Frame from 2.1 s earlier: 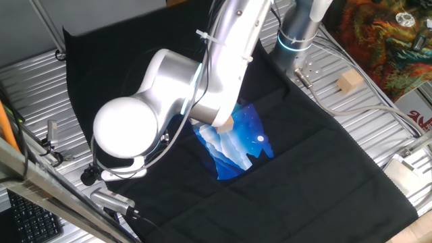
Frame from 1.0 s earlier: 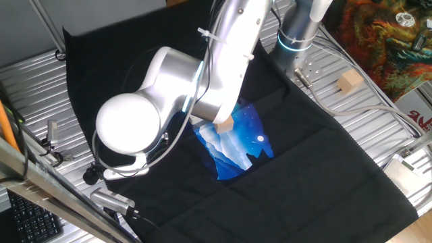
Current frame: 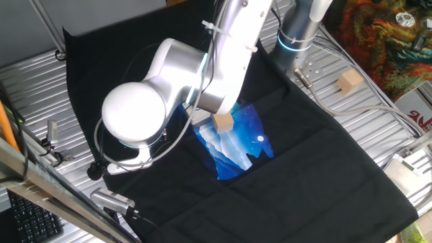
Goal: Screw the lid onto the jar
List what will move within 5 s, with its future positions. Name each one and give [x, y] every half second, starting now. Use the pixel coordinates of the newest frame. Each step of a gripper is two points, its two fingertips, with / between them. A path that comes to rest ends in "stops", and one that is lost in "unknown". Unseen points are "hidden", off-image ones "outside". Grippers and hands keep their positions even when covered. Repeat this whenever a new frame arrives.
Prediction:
gripper: [152, 139]/[139, 141] [151, 140]/[136, 143] [152, 138]/[132, 142] [149, 138]/[130, 142] stops

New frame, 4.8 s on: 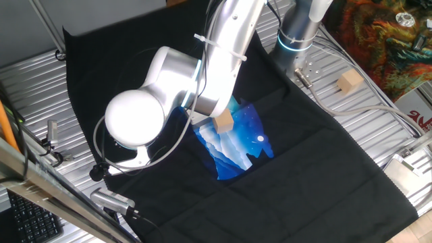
gripper: [146, 136]/[127, 141] [146, 136]/[127, 141] [144, 135]/[129, 139] [143, 135]/[130, 138] [140, 136]/[133, 138] [139, 136]/[132, 137] [138, 134]/[131, 136] stops

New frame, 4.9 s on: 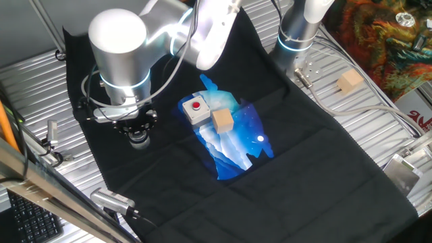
gripper: [141, 132]/[133, 134] [141, 132]/[133, 134] [141, 132]/[133, 134] [141, 132]/[133, 134] [141, 132]/[133, 134] [141, 133]/[133, 134] [141, 133]/[133, 133] [141, 133]/[133, 133] [140, 130]/[132, 131] [138, 123]/[131, 124] [138, 122]/[130, 122]

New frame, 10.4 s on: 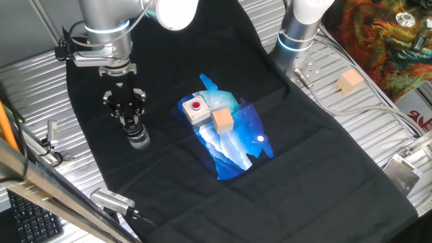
gripper: [134, 123]/[127, 123] [135, 123]/[128, 123] [135, 123]/[128, 124] [135, 124]/[128, 124] [135, 124]/[128, 124] [135, 123]/[127, 124] [137, 123]/[119, 126] [137, 124]/[118, 126] [137, 123]/[118, 126] [141, 121]/[122, 124] [141, 123]/[123, 125]

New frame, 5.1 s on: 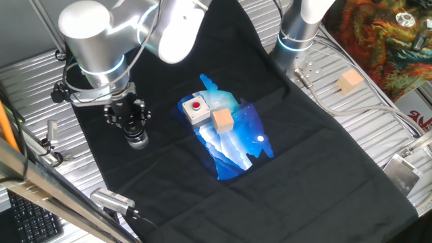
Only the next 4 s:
gripper: [141, 123]/[123, 126] [143, 120]/[119, 127] [142, 119]/[120, 130] [141, 119]/[121, 133] [139, 121]/[124, 135] stops

